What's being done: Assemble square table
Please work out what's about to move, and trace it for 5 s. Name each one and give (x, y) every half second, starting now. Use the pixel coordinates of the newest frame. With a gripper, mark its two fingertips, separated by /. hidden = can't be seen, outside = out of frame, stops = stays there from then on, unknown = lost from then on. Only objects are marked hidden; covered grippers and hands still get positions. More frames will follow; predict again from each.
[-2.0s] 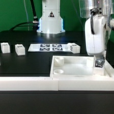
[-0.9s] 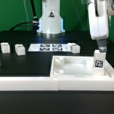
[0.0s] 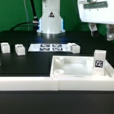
gripper: (97, 36)/(108, 39) (96, 37)/(112, 37) (93, 38)/(113, 37) (86, 41)/(105, 40) (84, 42)/(103, 40) (82, 41)/(98, 40) (78, 42)/(93, 40) (73, 43)/(87, 41) (71, 44)/(85, 43) (70, 46)/(84, 44) (68, 49)/(81, 48)

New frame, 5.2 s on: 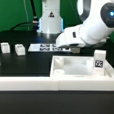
white tagged table leg: (74, 48) (73, 48) (74, 44) (72, 36) (72, 30) (73, 30) (66, 29) (61, 30) (61, 34) (61, 37) (56, 42)
gripper: (68, 48)/(81, 48) (71, 48)/(77, 48) (72, 45)/(78, 44) (67, 31)/(74, 31) (69, 28)/(77, 28) (69, 26)/(78, 26) (61, 24)/(71, 23) (52, 23)/(63, 23) (41, 27)/(52, 28) (54, 29)/(65, 29) (51, 36)/(62, 36)

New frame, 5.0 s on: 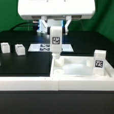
white tagged table leg: (56, 42) (57, 50) (58, 57) (59, 60) (60, 61) (61, 61) (61, 61) (61, 61) (61, 61) (61, 61) (62, 61)
white tagged table leg: (99, 63) (99, 63) (99, 63) (99, 63) (99, 63) (98, 63) (98, 63) (98, 63) (98, 63) (100, 63) (102, 63)
gripper: (51, 36)/(62, 36) (51, 42)/(62, 42) (53, 49)/(64, 49) (54, 53)/(64, 53) (51, 54)/(67, 54) (47, 53)/(71, 54) (48, 54)/(71, 55) (52, 52)/(75, 50) (50, 58)/(74, 57) (54, 59)/(69, 58) (57, 58)/(67, 59)

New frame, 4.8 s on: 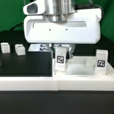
white tagged table leg: (62, 61) (63, 61) (64, 62) (64, 62) (64, 62) (63, 62) (62, 62) (62, 62) stops
gripper: (57, 58)/(67, 58) (60, 58)/(66, 60) (64, 59)/(65, 62) (61, 57)/(76, 60) (52, 58)/(74, 58) (52, 58)/(71, 58) (56, 58)/(66, 59) (56, 57)/(59, 59) (56, 56)/(59, 60) (54, 57)/(73, 59) (50, 59)/(74, 59)

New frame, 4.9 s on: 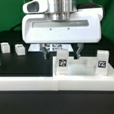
white tagged table leg: (63, 63) (63, 63) (63, 63) (63, 63) (62, 63) (62, 63) (63, 63) (63, 63) (62, 63) (61, 63) (60, 63)
gripper: (50, 59)/(74, 59) (55, 59)/(69, 59) (57, 59)/(65, 60) (62, 58)/(62, 61) (62, 58)/(63, 62) (58, 58)/(74, 62) (52, 59)/(74, 60) (57, 59)/(66, 60) (60, 57)/(61, 61) (58, 57)/(57, 61) (61, 59)/(74, 66)

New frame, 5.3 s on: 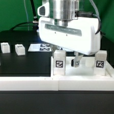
white tagged table leg: (100, 63) (100, 63) (100, 63) (101, 61) (101, 58) (102, 62) (101, 63) stops
white square tabletop: (81, 69) (81, 69) (81, 69) (82, 67) (83, 65) (83, 66) (82, 68) (81, 69) stops
gripper: (57, 59)/(74, 65) (50, 57)/(72, 59) (56, 57)/(66, 59) (59, 57)/(65, 60) (61, 56)/(60, 60) (65, 56)/(62, 60) (65, 55)/(60, 61) (77, 44)/(72, 51) (78, 42)/(72, 49) (88, 37)/(86, 43) (87, 39)/(86, 47)

